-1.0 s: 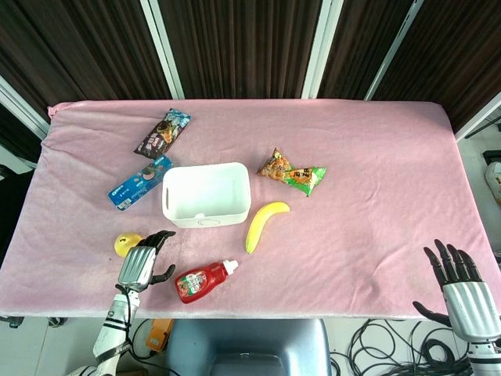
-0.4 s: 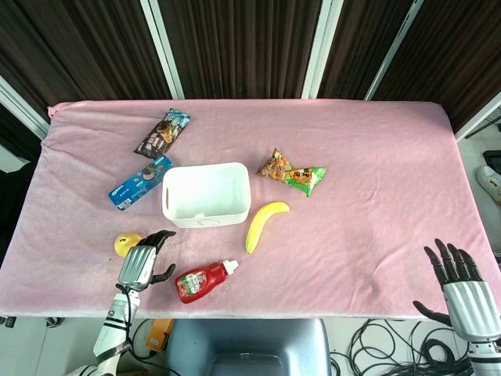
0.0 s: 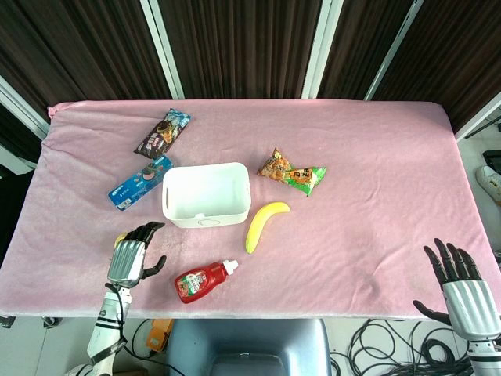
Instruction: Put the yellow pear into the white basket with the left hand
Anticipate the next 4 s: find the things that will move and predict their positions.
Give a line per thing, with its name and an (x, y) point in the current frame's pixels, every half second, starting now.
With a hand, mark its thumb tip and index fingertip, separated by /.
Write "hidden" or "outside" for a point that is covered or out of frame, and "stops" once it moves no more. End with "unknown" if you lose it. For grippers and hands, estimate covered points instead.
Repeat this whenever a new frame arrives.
yellow pear: (129, 245) (129, 245) (130, 244) (129, 242) (113, 214) (163, 183) (183, 194) (194, 204) (189, 204)
left robot hand: (165, 256)/(164, 224) (129, 250)/(123, 213) (139, 258)/(134, 224) (140, 248)/(135, 228) (125, 222)/(117, 201) (174, 191)/(168, 168) (173, 203)/(160, 160) (120, 238)/(111, 193) (63, 276)/(58, 231)

